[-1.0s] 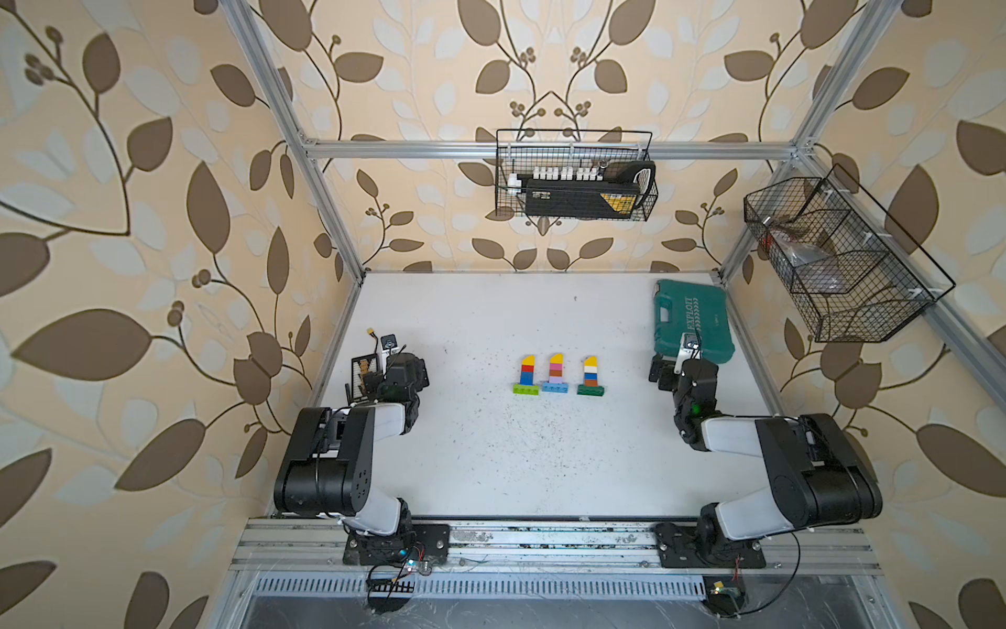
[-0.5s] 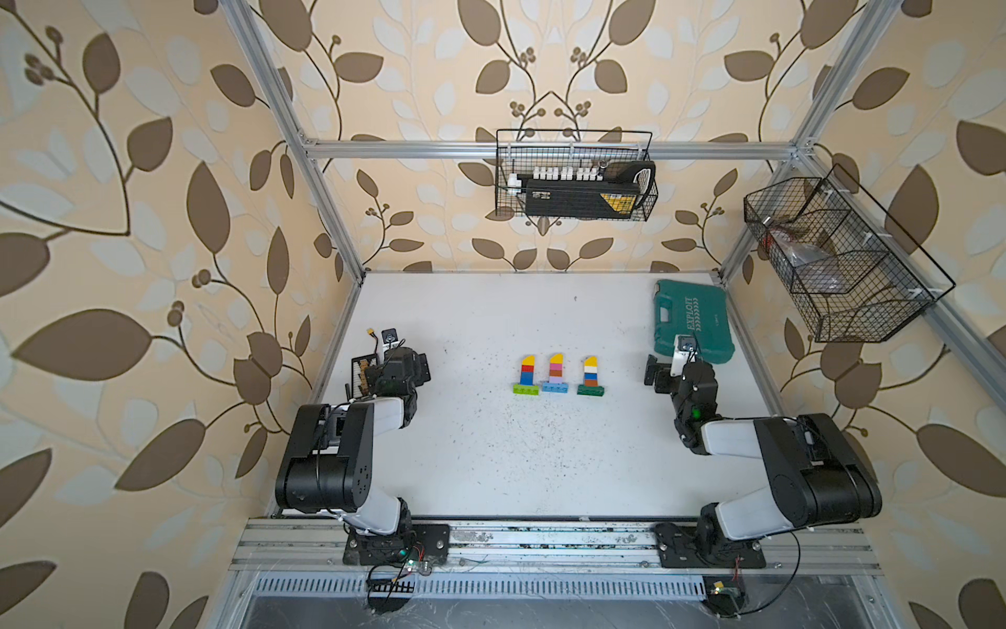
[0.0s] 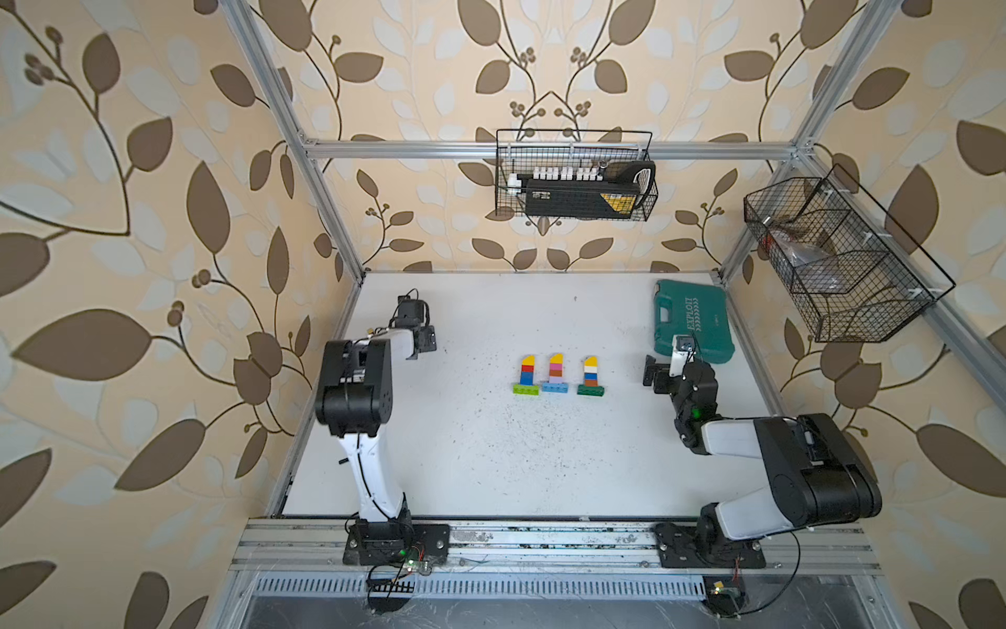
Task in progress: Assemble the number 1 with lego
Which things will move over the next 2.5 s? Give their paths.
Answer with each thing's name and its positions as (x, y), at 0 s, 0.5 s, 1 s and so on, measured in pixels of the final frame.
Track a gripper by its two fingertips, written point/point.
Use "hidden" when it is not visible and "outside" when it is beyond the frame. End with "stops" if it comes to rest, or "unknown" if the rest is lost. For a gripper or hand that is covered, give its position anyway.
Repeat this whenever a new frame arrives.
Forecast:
robot's left gripper: (388, 344)/(423, 340) (392, 372)/(429, 369) (382, 368)/(420, 361) stops

